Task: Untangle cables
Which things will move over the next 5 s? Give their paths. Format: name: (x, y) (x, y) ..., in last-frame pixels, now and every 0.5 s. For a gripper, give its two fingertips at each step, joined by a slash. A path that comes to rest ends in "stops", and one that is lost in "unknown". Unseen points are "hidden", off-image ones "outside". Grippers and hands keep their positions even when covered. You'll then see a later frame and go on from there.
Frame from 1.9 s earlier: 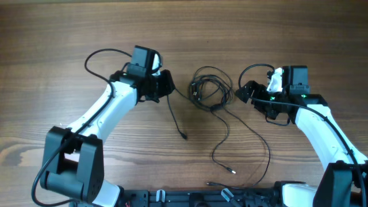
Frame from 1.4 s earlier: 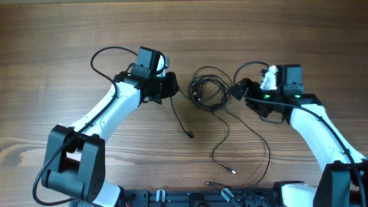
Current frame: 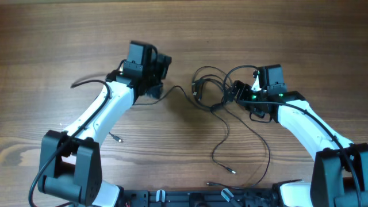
black cable with large plug: (164, 99) (164, 99) (164, 99) (164, 100) (169, 98) (177, 95) (185, 92) (173, 85) (160, 87) (129, 83) (26, 43)
black cable with silver plug: (215, 112) (215, 112) (215, 112) (215, 112) (212, 113) (207, 113) (202, 114) (214, 114) (217, 113) stops
robot's left gripper: (162, 86)/(171, 60) (175, 87)/(194, 68) (180, 97)/(187, 80) (169, 98)/(175, 80) (164, 87)/(164, 87) (194, 67)/(194, 67) (203, 60)/(203, 60) (167, 48)/(167, 48) (144, 46)/(144, 46) (107, 36)/(107, 36) outside
robot's right gripper: (226, 93)/(246, 104) (226, 93)/(246, 103) (226, 93)/(246, 104) (226, 95)/(247, 106) (226, 95)/(247, 106) (223, 86)/(244, 93) (208, 90)/(216, 99) (247, 93)/(250, 97) (239, 87)/(254, 96) (232, 87)/(251, 98) (232, 88)/(251, 98)

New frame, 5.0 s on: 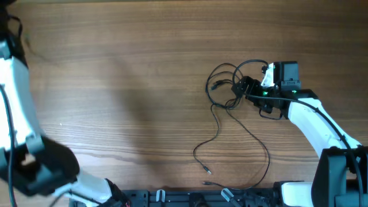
black cable with large plug: (26, 43) (43, 58) (36, 64) (43, 53) (41, 53) stops
thin black cable: (244, 141) (244, 141) (244, 141) (244, 141) (244, 141) (244, 141) (244, 141) (244, 141) (244, 141) (234, 135) (218, 125)
black cable with silver plug: (217, 113) (217, 113) (217, 113) (217, 113) (217, 113) (217, 113) (217, 113) (217, 113) (217, 113) (215, 112) (210, 110)
robot's left gripper: outside (46, 24)/(47, 23) (46, 80)/(52, 55) (21, 58)/(36, 34) (74, 44)/(94, 24) (88, 66)/(119, 60) (88, 125)/(120, 117) stops
robot's right gripper: (232, 88)/(251, 98) (232, 88)/(251, 98) (232, 88)/(251, 98) (232, 88)/(251, 98) (232, 88)/(251, 98) (232, 88)/(251, 98) (232, 88)/(251, 99) (233, 88)/(252, 98) (232, 95)/(251, 105) (226, 120)/(226, 120) (223, 74)/(224, 74)

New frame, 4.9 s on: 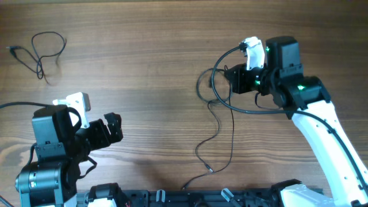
thin black cable: (220, 125) (213, 125) (210, 124) (201, 116) (204, 109) (211, 106) (217, 102) (232, 93) (260, 74) (277, 67) (256, 101)
black cable with silver plug: (210, 110) (207, 110) (207, 110) (205, 110) (204, 110) (203, 109) (202, 107) (204, 106) (212, 105) (219, 105) (219, 105)
robot's right gripper: (225, 74)/(226, 74) (222, 76)/(222, 76) (218, 78)/(219, 78) (196, 76)/(196, 76) (200, 41)/(200, 40) (229, 36)/(230, 36) (241, 64)/(242, 64) (241, 54)/(241, 54) outside (331, 36)/(331, 36) (251, 77)/(251, 77)

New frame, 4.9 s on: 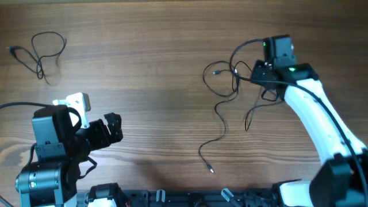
thin black cable: (259, 99) (247, 108) (242, 122) (241, 125) (241, 125) (241, 123) (241, 120) (240, 129) (240, 128) (253, 124) (252, 126)
black cable with silver plug: (219, 105) (219, 105) (218, 106) (217, 106) (216, 104) (211, 97) (205, 89) (202, 74) (198, 76) (207, 76) (205, 74)
robot's right gripper: (262, 74)/(262, 74) (229, 77)/(234, 77) (218, 87)/(231, 83) (212, 87)/(221, 80) (213, 80)/(213, 80) (223, 79)/(224, 79) (222, 75)/(223, 75) (213, 62)/(213, 62) (262, 67)/(262, 67) (265, 101)/(265, 101) (209, 118)/(232, 122)

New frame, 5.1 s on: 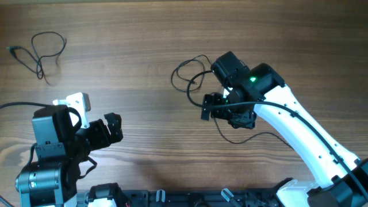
thin black cable: (252, 126) (252, 126) (252, 126) (252, 126) (252, 126) (253, 125) (279, 105) (326, 79) (333, 83) (341, 87) (345, 89)
robot's right gripper: (204, 117)/(234, 123) (206, 99)/(235, 92) (198, 102)/(220, 88) (198, 100)/(217, 85) (208, 113)/(226, 98) (216, 111)/(216, 111) (272, 68)/(272, 68) outside outside outside (325, 71)/(338, 90)

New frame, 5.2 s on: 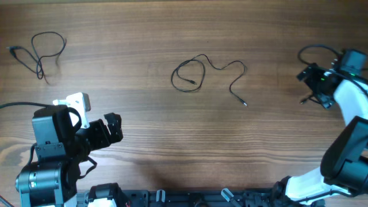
black cable with large plug: (39, 54) (39, 54) (39, 54) (39, 54) (39, 54) (39, 54) (39, 54) (39, 54) (39, 54) (40, 49) (89, 33)
thin black cable: (345, 89) (345, 89) (347, 90) (363, 88) (361, 105) (358, 117) (361, 115) stops
robot's left gripper: (88, 126)/(120, 117) (88, 126)/(120, 117) (88, 126)/(120, 117) (88, 126)/(120, 117) (88, 126)/(120, 117) (88, 126)/(120, 117) (84, 122)/(116, 113) (62, 75)/(97, 65) (26, 70)/(52, 64) (47, 62)/(48, 62) (82, 34)/(82, 34)
robot's right gripper: (301, 75)/(319, 95) (302, 94)/(314, 107) (310, 100)/(311, 100) outside (363, 95)/outside (263, 60)/(286, 66) (223, 71)/(246, 68) (223, 73)/(246, 72) (223, 74)/(246, 74) (223, 75)/(246, 76) (216, 69)/(235, 68)

